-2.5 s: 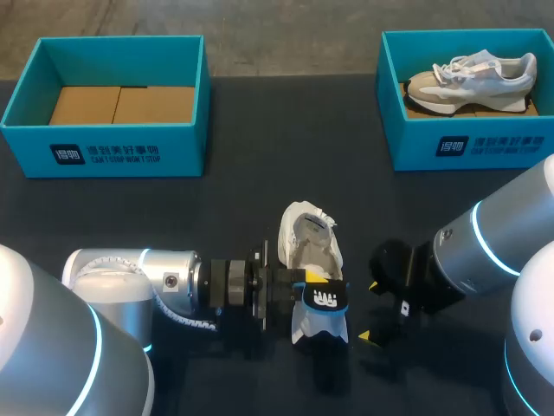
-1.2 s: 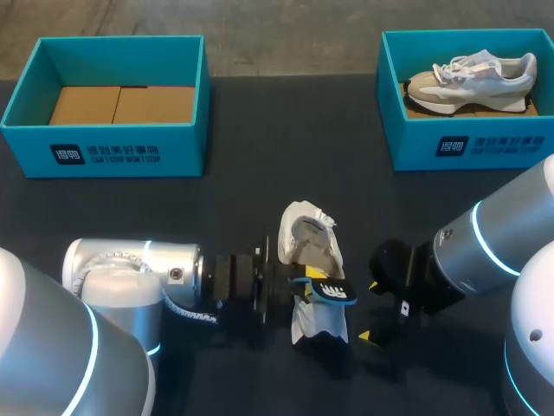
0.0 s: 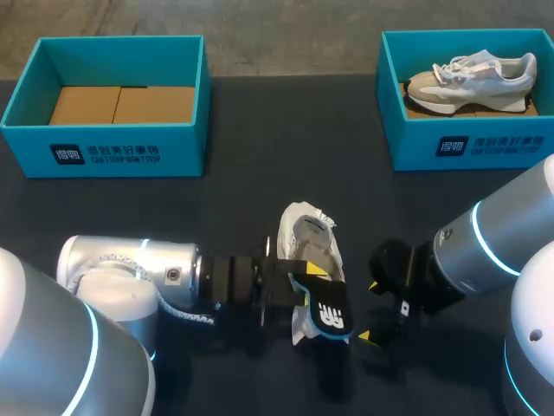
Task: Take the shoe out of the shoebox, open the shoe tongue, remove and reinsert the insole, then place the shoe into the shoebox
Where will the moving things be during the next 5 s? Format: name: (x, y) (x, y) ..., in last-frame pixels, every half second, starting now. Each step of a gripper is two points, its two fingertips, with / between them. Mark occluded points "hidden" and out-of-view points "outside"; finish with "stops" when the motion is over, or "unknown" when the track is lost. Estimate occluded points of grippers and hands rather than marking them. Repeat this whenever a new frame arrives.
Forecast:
black and blue insole: (324, 301) (324, 296) (324, 291) (323, 286) (322, 281) (322, 281) (323, 283) (323, 283) (322, 278) (321, 273) (321, 271)
robot's left gripper: (326, 277)/(325, 294) (328, 280)/(327, 295) (332, 286)/(331, 292) (329, 286)/(329, 290) (325, 283)/(324, 286) (323, 281)/(323, 284) (331, 282)/(331, 290) (334, 286)/(333, 296) (336, 290)/(336, 294) (335, 285)/(334, 288) (330, 281)/(329, 284)

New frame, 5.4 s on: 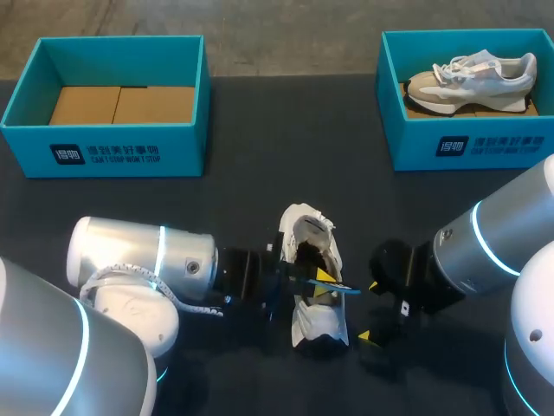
robot's left gripper: (333, 284)/(332, 287) (335, 284)/(333, 293) (338, 287)/(335, 301) (336, 290)/(335, 300) (336, 295)/(335, 298) (331, 292)/(330, 295) (332, 289)/(332, 291) (336, 289)/(334, 299) (334, 293)/(333, 299) (333, 295)/(332, 298) (336, 293)/(335, 296)

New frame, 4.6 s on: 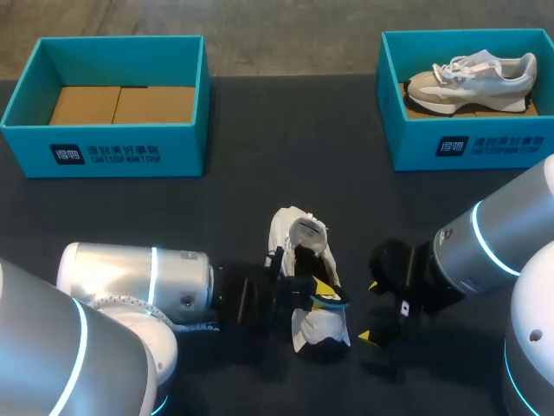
robot's left gripper: (332, 294)/(332, 297) (339, 290)/(337, 298) (333, 285)/(331, 299) (327, 289)/(326, 295) (326, 293)/(325, 296) (330, 287)/(329, 294) (334, 287)/(331, 301) (326, 296)/(326, 299) (327, 289)/(326, 292) (334, 287)/(330, 303) (325, 286)/(319, 303)

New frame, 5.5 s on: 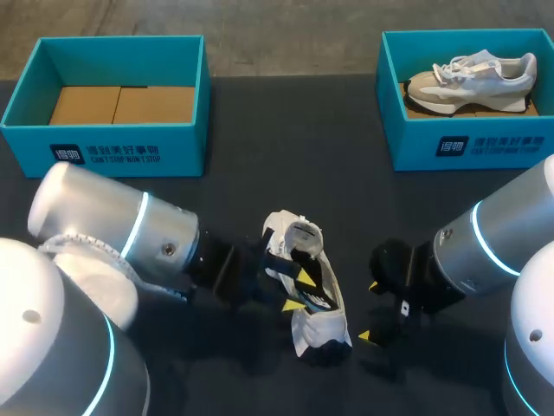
robot's left gripper: (312, 287)/(304, 303) (305, 280)/(295, 294) (309, 278)/(294, 292) (329, 265)/(285, 293) (328, 265)/(280, 285) (309, 271)/(280, 277) (302, 278)/(301, 279) (304, 277)/(304, 277) (303, 294)/(303, 294) (302, 300)/(301, 300) (304, 304)/(303, 304)
robot's right gripper: (365, 337)/(374, 295) (366, 337)/(374, 294) (404, 326)/(404, 283) (439, 310)/(429, 266) (455, 306)/(444, 261) (484, 294)/(467, 251) stops

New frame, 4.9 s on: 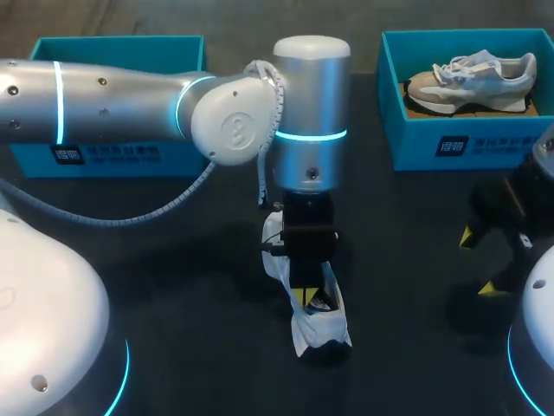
robot's left gripper: (303, 303)/(302, 303) (305, 311)/(305, 311) (316, 307)/(316, 307) (316, 315)/(316, 315) (316, 323)/(315, 324) (311, 324)/(311, 324) (319, 319)/(318, 319) (316, 328)/(315, 328) (319, 324)/(319, 324) (317, 315)/(316, 315) (316, 329)/(315, 329)

